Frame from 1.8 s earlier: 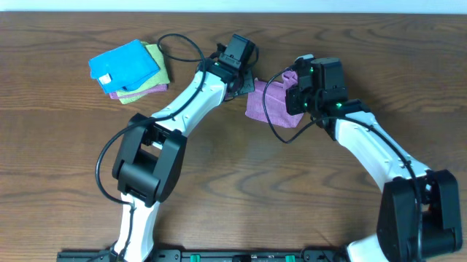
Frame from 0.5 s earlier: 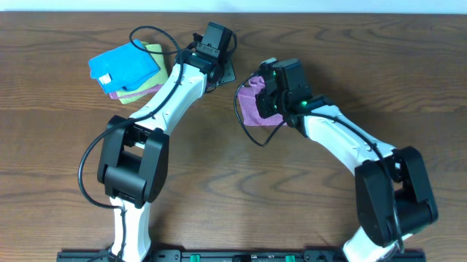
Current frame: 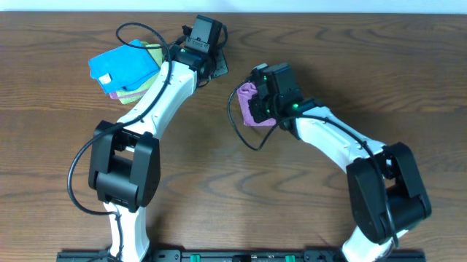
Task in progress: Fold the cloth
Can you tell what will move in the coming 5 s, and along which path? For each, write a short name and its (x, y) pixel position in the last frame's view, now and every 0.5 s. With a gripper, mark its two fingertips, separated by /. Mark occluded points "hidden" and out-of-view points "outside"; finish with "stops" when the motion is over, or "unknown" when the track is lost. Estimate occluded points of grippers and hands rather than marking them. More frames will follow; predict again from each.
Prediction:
robot's left gripper: (212, 66)/(213, 66) (210, 65)/(210, 65) (199, 60)/(200, 59) (186, 58)/(204, 51) (175, 65)/(207, 52) (186, 78)/(217, 63) (203, 112)/(229, 95) (228, 139)/(245, 118) (241, 137)/(256, 114) (244, 132)/(257, 109) (250, 123)/(262, 100)
robot's right gripper: (251, 102)/(255, 100) (243, 108)/(257, 102) (237, 115)/(253, 109) (229, 124)/(251, 113) (281, 104)/(312, 100) (328, 144)/(364, 144) (337, 154)/(375, 158) stops

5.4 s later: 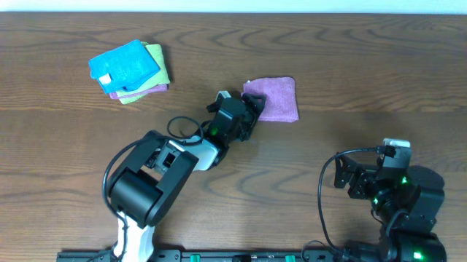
purple cloth: (271, 99) (279, 95) (284, 98) (274, 96) (236, 67) (198, 39) (165, 28) (156, 25) (152, 28) (146, 33) (145, 53)
robot's left gripper: (254, 118)/(263, 99) (263, 110)/(265, 106) (268, 108)/(269, 107) (257, 99)/(257, 98) (237, 55)/(238, 55) (190, 28)/(191, 27) (154, 19)/(155, 18) (144, 4)/(144, 4) (144, 22)/(145, 21) (139, 24)/(139, 24) (136, 58)/(137, 57)

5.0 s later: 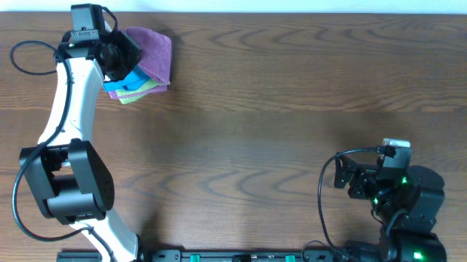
purple cloth: (145, 53) (139, 57) (141, 65) (142, 58) (138, 56) stops
robot's left gripper: (136, 58)/(137, 57) (121, 66)/(122, 65) (126, 81)/(126, 81) (124, 63)/(125, 62) (112, 55)/(113, 54) (112, 62)/(115, 57) (105, 71)/(118, 45) (90, 84)/(111, 57) (81, 85)/(112, 63) (84, 115)/(127, 106) (110, 160)/(150, 160)

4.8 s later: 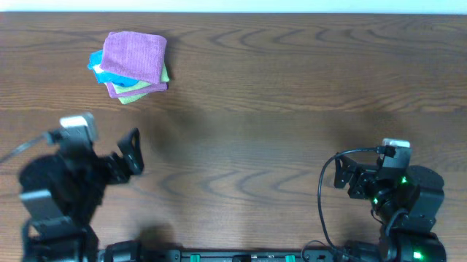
robot's left gripper: (95, 134)/(138, 130) (112, 175)/(151, 174) (110, 193)/(148, 190) stops
robot's right gripper: (337, 154)/(375, 158) (337, 155)/(375, 159) (337, 155)/(375, 159) (337, 155)/(375, 159) (337, 155)/(375, 159) (328, 177)/(366, 174) (324, 183)/(361, 179) stops

